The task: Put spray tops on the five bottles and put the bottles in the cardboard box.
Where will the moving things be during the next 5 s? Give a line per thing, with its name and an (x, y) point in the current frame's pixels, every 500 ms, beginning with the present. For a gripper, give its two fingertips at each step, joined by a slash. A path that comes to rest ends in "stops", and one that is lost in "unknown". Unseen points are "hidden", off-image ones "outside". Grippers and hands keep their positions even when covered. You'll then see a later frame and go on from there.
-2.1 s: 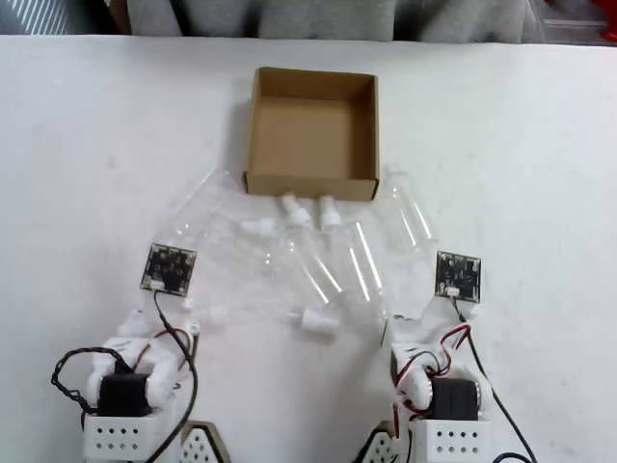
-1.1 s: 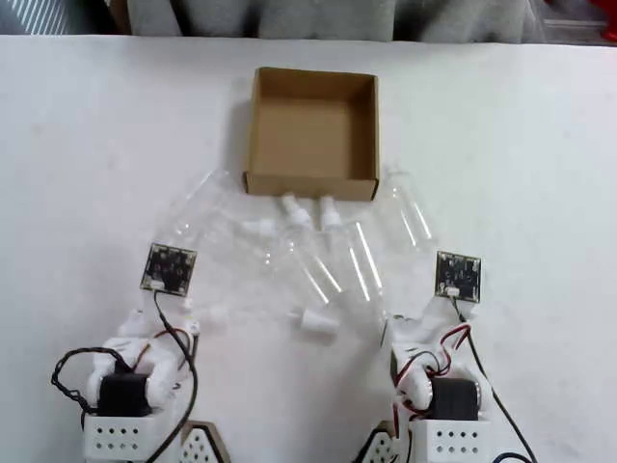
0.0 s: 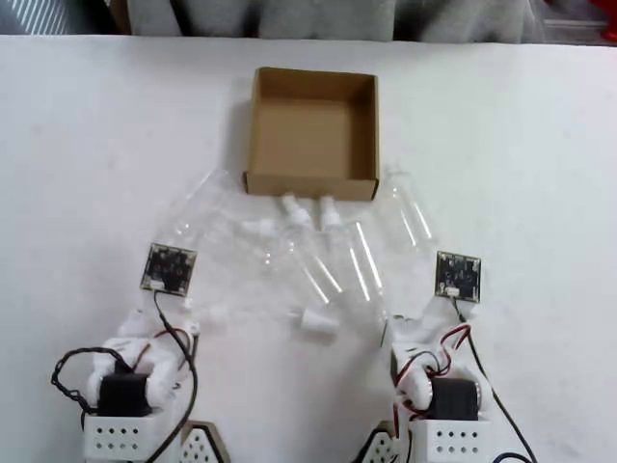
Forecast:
left gripper: (174, 304)/(183, 306) (173, 265)/(183, 267) (187, 268)/(198, 271) (189, 239)/(201, 242) (216, 253)/(221, 262) (234, 257)/(236, 279) (253, 240)/(259, 285) (254, 238)/(261, 289) (257, 242)/(263, 292) (253, 237)/(264, 280) (245, 223)/(264, 259)
right gripper: (393, 317)/(405, 319) (395, 316)/(407, 318) (426, 288)/(439, 292) (437, 290)/(448, 294) (442, 284)/(453, 286) (447, 289)/(457, 288) stops

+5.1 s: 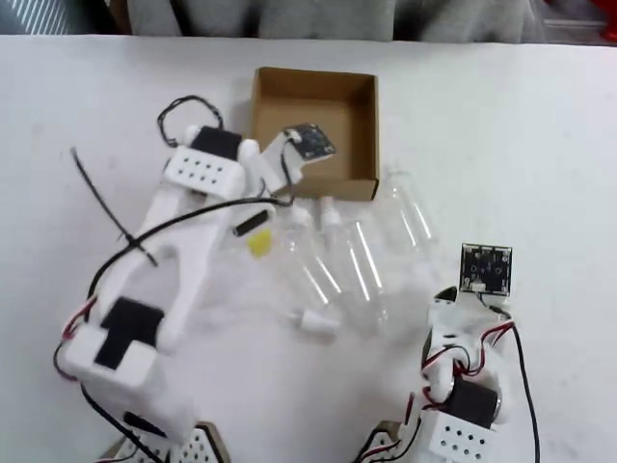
clear plastic bottle: (231, 247) (177, 269) (123, 292) (77, 307) (74, 303) (74, 303) (74, 303) (74, 302) (74, 302) (120, 256) (177, 198)
white spray top: (209, 315) (209, 315) (209, 315) (209, 315) hidden hidden hidden hidden hidden hidden (387, 100)
left gripper: (243, 220)/(264, 255) (178, 239)/(205, 257) (112, 258)/(145, 259) (57, 271)/(91, 257) (50, 268)/(77, 248) (50, 268)/(76, 248) (50, 268)/(77, 248) (51, 268)/(78, 247) (51, 267)/(79, 247) (96, 221)/(136, 208) (153, 164)/(207, 160)
right gripper: (447, 289)/(457, 288) (424, 278)/(435, 276) (401, 267)/(412, 264) (366, 254)/(378, 249) (275, 301)/(279, 282) (220, 334)/(218, 306) (217, 316)/(217, 290) (230, 291)/(235, 269) (243, 265)/(253, 248) (292, 194)/(317, 180) (351, 110)/(393, 101)

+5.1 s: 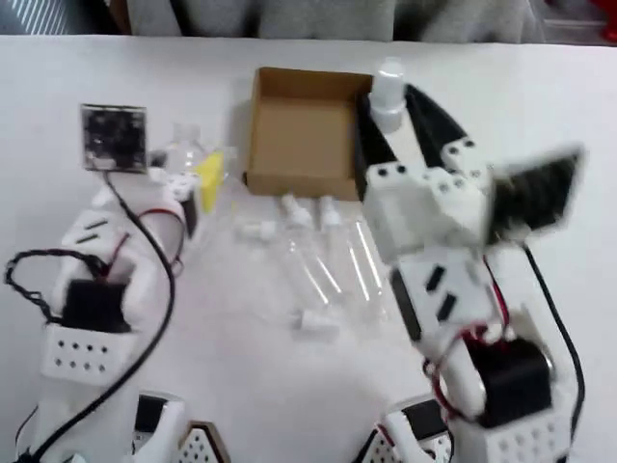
clear plastic bottle: (188, 186) (251, 230) (251, 241) stops
white spray top: (387, 100) (403, 79) (305, 60) (295, 60) (286, 60) (277, 61) (272, 93) (266, 140) (263, 168) (262, 183) (267, 189)
left gripper: (164, 152)/(222, 150) (244, 178)/(291, 194) (245, 192)/(294, 206) (246, 194)/(295, 208) (247, 195)/(296, 210) stops
right gripper: (362, 94)/(408, 85) (376, 64)/(429, 64) (280, 46)/(324, 42) (270, 48)/(314, 43) (261, 49)/(303, 43) (252, 50)/(293, 43) (247, 84)/(288, 76) (243, 134)/(280, 124) (242, 163)/(276, 155) (242, 180)/(276, 172) (244, 192)/(283, 179)

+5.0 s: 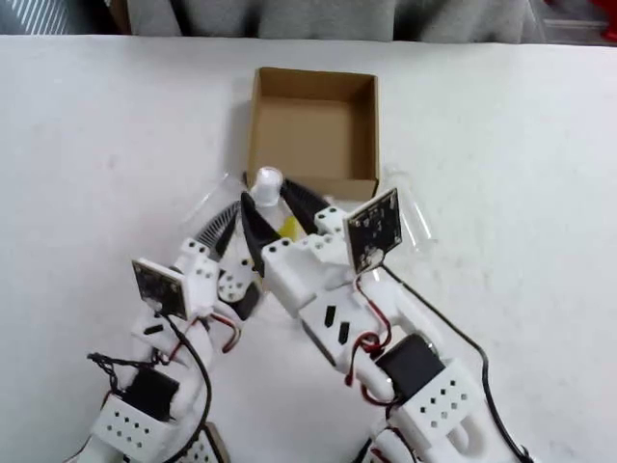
clear plastic bottle: (253, 243) (253, 243) (253, 243) (217, 228) (218, 180) (230, 124) (239, 99) (247, 93) (255, 88) (262, 85) (267, 84)
white spray top: (267, 189) (266, 188) (265, 189) (223, 174) (222, 121) (235, 59) (245, 35) (254, 36) (263, 37) (270, 37) (275, 36)
left gripper: (248, 198)/(295, 214) (248, 198)/(297, 212) (248, 197)/(296, 213) (206, 177)/(260, 183) (204, 128)/(260, 131) (215, 74)/(271, 76) (226, 50)/(279, 52) (236, 47)/(284, 49) (246, 45)/(290, 46) (253, 45)/(294, 47) (258, 47)/(297, 49)
right gripper: (244, 192)/(283, 179) (244, 192)/(292, 164) (300, 169)/(320, 161) (384, 224)/(399, 223) (415, 250)/(428, 249) (430, 264)/(442, 262) (435, 270)/(445, 268) (432, 271)/(442, 268) (428, 271)/(439, 269) stops

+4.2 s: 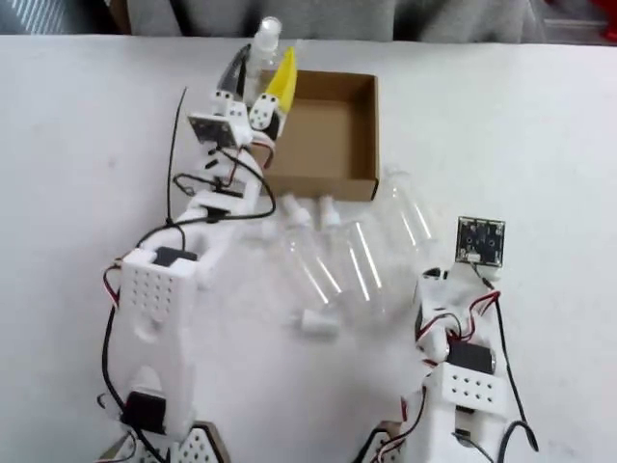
clear plastic bottle: (258, 86) (264, 84) (269, 83) (270, 82) (272, 82) (273, 84) stops
white spray top: (267, 38) (272, 37) (277, 36) (278, 35) (279, 34) (279, 37) (279, 41) stops
left gripper: (250, 43)/(292, 45) (255, 45)/(295, 48) (260, 47)/(298, 50) (261, 47)/(298, 49) (261, 47)/(299, 48) (257, 48)/(301, 50) (253, 49)/(303, 51) (249, 50)/(306, 52) (236, 48)/(302, 52) (186, 63)/(247, 68) (104, 87)/(158, 88)

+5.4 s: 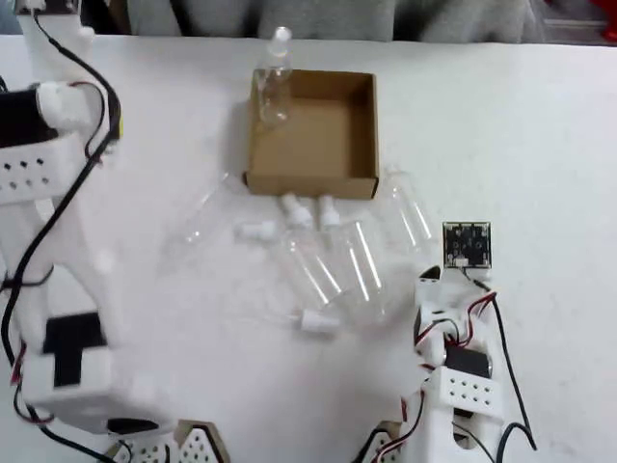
clear plastic bottle: (208, 213) (208, 213) (208, 213) (208, 213) (205, 212) (195, 225) (196, 262) (201, 280) stops
left gripper: (72, 127)/(122, 126) (130, 193)/(179, 198) (178, 210)/(234, 227) (183, 201)/(240, 225) (187, 199)/(230, 222) (178, 210)/(204, 240) (180, 246)/(196, 282) (185, 265)/(203, 303) (183, 257)/(208, 307) (176, 260)/(201, 309) (170, 290)/(189, 323)

